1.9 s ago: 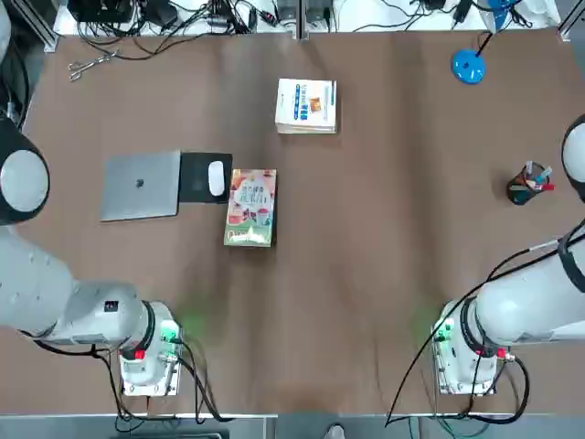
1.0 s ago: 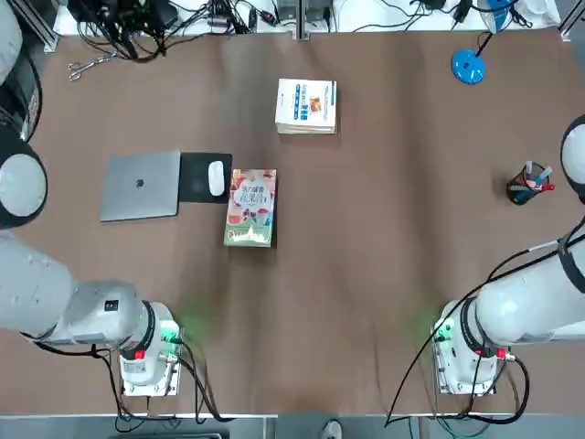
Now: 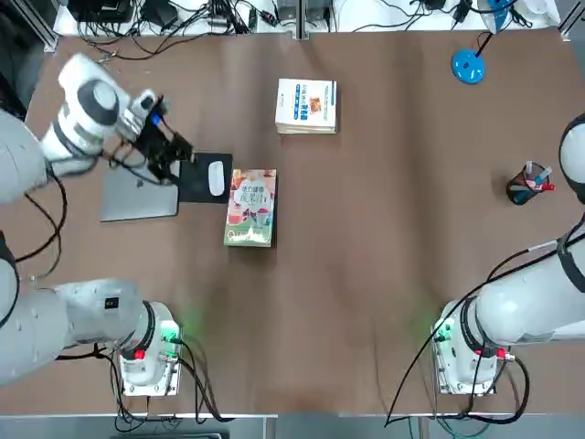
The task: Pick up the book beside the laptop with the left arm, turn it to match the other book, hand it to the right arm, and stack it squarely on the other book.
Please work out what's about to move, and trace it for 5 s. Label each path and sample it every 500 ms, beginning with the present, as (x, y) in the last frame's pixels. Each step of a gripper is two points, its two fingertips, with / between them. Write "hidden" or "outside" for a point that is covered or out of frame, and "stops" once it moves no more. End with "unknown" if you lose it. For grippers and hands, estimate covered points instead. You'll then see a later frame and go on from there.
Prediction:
colorful book: (250, 208) (250, 208) (250, 208) (252, 206) (254, 203) (256, 192) (257, 168) (258, 145) (259, 118) (262, 94) (271, 88)
left gripper: (177, 183)/(195, 160) (195, 203)/(209, 183) (212, 224)/(224, 206) (225, 233)/(235, 219) (232, 226)/(241, 218) (235, 211)/(244, 207) (235, 184)/(242, 180) (234, 156)/(239, 153) (235, 127)/(239, 124) (239, 98)/(242, 95) (248, 87)/(250, 85)

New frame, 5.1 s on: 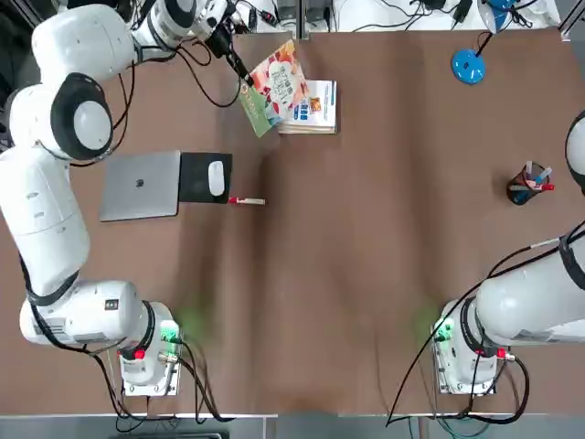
colorful book: (273, 88) (285, 84) (294, 93) (298, 92) (299, 79) (303, 87) (306, 92) (307, 94) (307, 97) (306, 101) (305, 104)
left gripper: (250, 86)/(252, 83) (261, 81)/(263, 78) (271, 90)/(273, 87) (273, 87)/(276, 84) (273, 75)/(276, 72) (279, 82)/(282, 80) (283, 87)/(285, 84) (283, 89)/(286, 86) (282, 88)/(286, 85) (278, 80)/(282, 76) (274, 73)/(278, 68)

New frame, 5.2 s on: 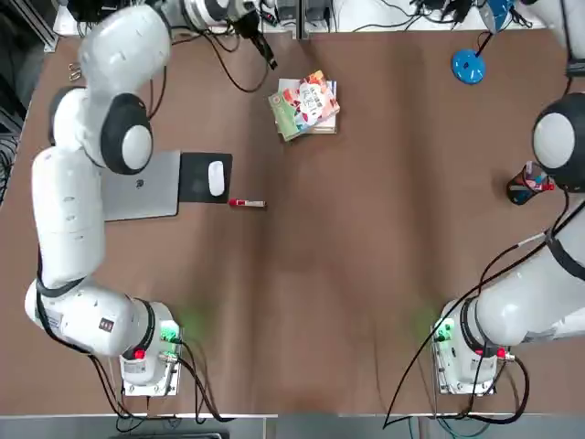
left gripper: (272, 70)/(277, 65) (216, 42)/(234, 48) (137, 32)/(167, 31) (109, 32)/(141, 32) (103, 27)/(135, 26) (102, 25)/(134, 23) (110, 30)/(141, 27) (117, 34)/(148, 31) stops
right gripper: (442, 18)/(453, 20) (379, 38)/(388, 33) (336, 59)/(344, 52) (323, 71)/(331, 64) (320, 82)/(325, 74) (317, 89)/(322, 81) (315, 89)/(319, 83) (313, 91)/(316, 87) (316, 89)/(319, 87) (321, 89)/(324, 86) (325, 89)/(328, 87)

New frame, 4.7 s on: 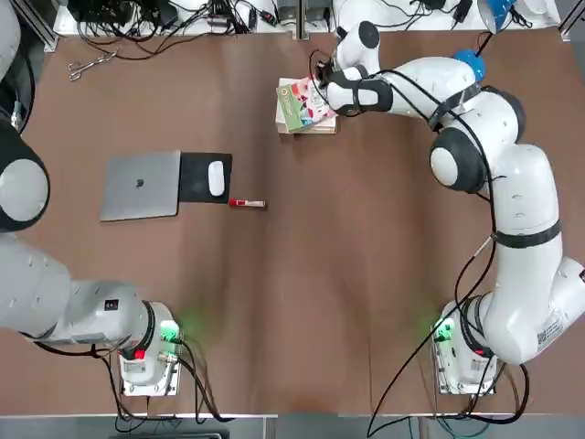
right gripper: (323, 89)/(325, 86) (327, 90)/(329, 87) (327, 91)/(330, 88) (327, 93)/(330, 90) (326, 95)/(329, 92) (326, 94)/(328, 88) (312, 87)/(316, 79) (295, 98)/(300, 93) (292, 97)/(296, 94) (291, 94)/(295, 92) (290, 92)/(293, 90)

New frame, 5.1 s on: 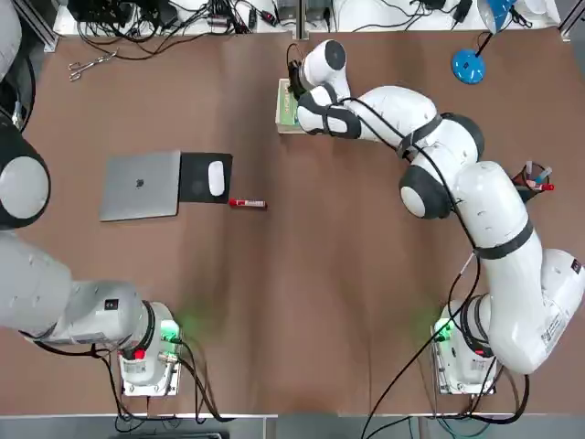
right gripper: (290, 92)/(293, 90) (289, 92)/(292, 90) (288, 92)/(291, 90) (287, 92)/(291, 89) (287, 91)/(291, 89) (287, 91)/(291, 88) (287, 91)/(291, 88) (292, 75)/(296, 72) (301, 49)/(305, 47) (354, 31)/(360, 28) outside

